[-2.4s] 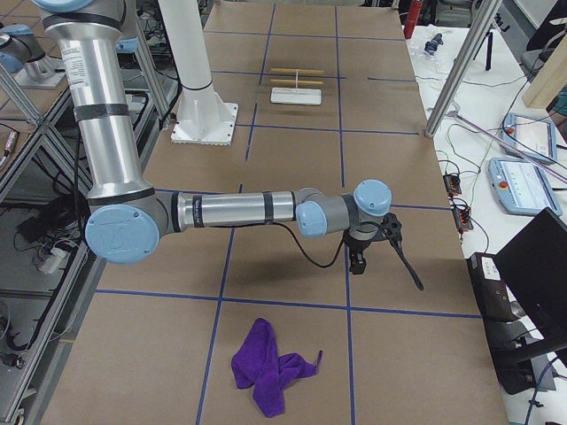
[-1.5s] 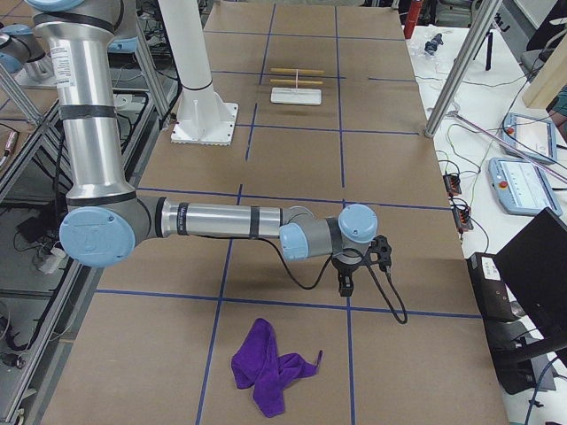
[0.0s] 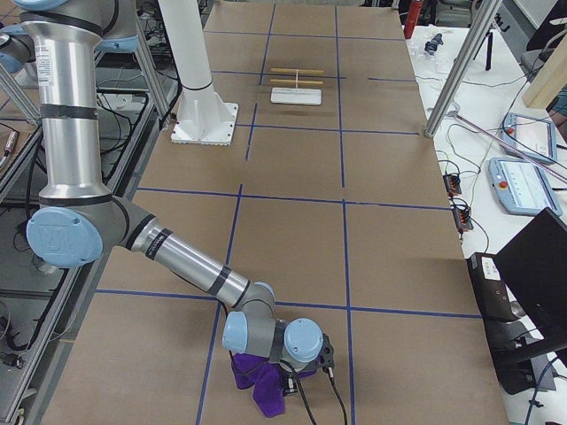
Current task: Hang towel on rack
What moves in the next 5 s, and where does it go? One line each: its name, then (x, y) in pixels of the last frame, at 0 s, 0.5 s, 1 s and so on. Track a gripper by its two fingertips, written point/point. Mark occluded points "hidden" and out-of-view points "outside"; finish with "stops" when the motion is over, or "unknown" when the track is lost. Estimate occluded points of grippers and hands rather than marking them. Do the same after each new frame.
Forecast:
purple towel: (269, 367) (288, 339) (307, 311) (326, 283) (330, 201) (331, 135) (319, 117) (310, 104) (307, 99) stops
right gripper: (290, 395)/(290, 388) (307, 352)/(307, 346) (324, 309)/(324, 304) (342, 266)/(342, 262) (345, 182)/(345, 179) (344, 112)/(344, 109) (330, 93)/(329, 91) (319, 79)/(318, 77) stops
left gripper: outside outside outside outside outside (338, 39)/(346, 39) (333, 52)/(343, 52) (328, 64)/(340, 64) (324, 72)/(336, 73) (320, 77)/(331, 77) (319, 79)/(327, 80)

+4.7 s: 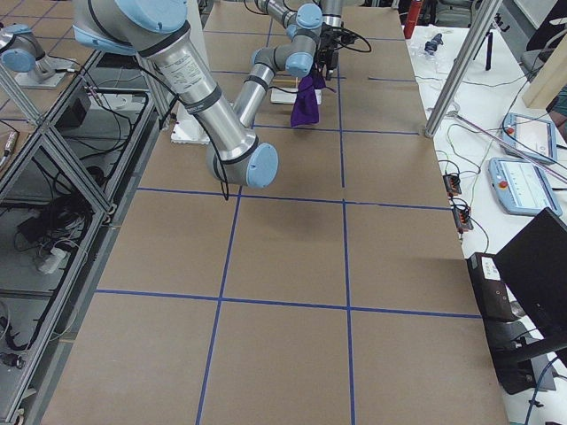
purple towel: (307, 99) (307, 99) (306, 102) (306, 108) hidden hidden hidden (306, 75) (305, 82) stops
right gripper: (316, 76)/(315, 73) (317, 76)/(315, 73) (318, 87)/(317, 83) (321, 104)/(319, 100) (324, 131)/(327, 127) (325, 142)/(329, 138) (326, 150)/(329, 146) (327, 161)/(330, 157) (329, 179)/(331, 176) (332, 219)/(333, 215) (335, 295)/(335, 289)
left gripper: (319, 79)/(329, 80) (319, 80)/(325, 81) (317, 74)/(321, 74) (314, 63)/(317, 63) (312, 50)/(315, 50) (312, 46)/(314, 46) (311, 43)/(314, 43) (311, 42)/(314, 42) (312, 43)/(314, 43) (313, 43)/(315, 43) outside

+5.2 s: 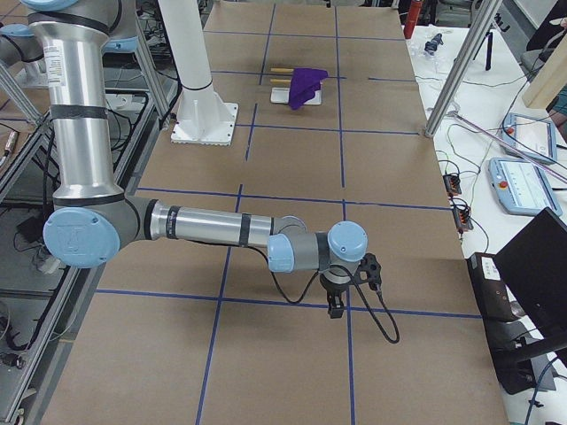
right gripper: (336, 319)/(336, 313) (343, 315)/(343, 308) (349, 309)/(350, 303) (353, 300)/(354, 295) (355, 293)/(355, 288) (352, 289)/(353, 284) (350, 285)/(351, 280) (349, 279)/(350, 274) (349, 268)/(350, 263) (350, 257)/(351, 252) (350, 251)/(351, 247)

